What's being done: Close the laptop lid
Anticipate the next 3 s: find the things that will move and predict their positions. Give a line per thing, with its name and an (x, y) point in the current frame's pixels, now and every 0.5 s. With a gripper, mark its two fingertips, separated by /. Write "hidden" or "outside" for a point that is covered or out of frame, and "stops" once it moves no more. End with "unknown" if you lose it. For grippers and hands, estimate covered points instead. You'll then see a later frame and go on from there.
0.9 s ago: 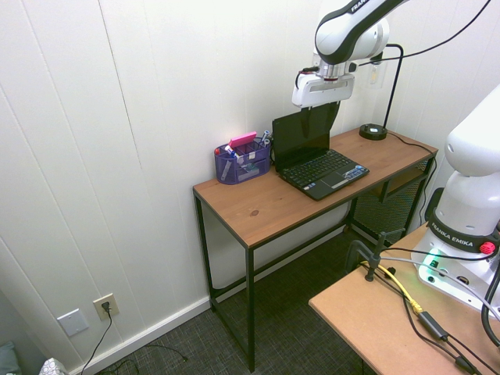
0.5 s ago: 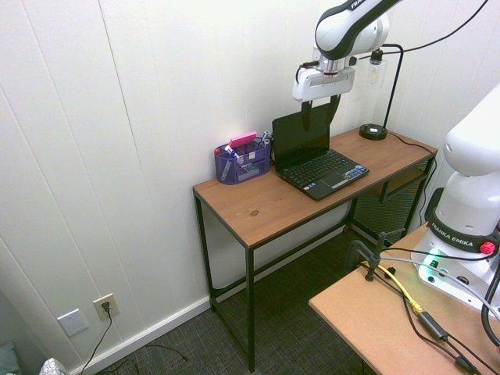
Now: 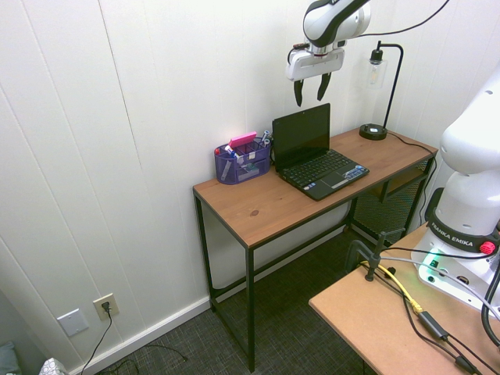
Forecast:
black laptop: (314, 152) (314, 152) (314, 152) (314, 152) (315, 153) (321, 163) (324, 171)
robot gripper: (299, 106)/(320, 100) (285, 105)/(304, 99) (286, 111)/(301, 107) (292, 117)/(301, 115) (302, 123)/(306, 122) (321, 138)/(324, 137) (337, 158)/(339, 157)

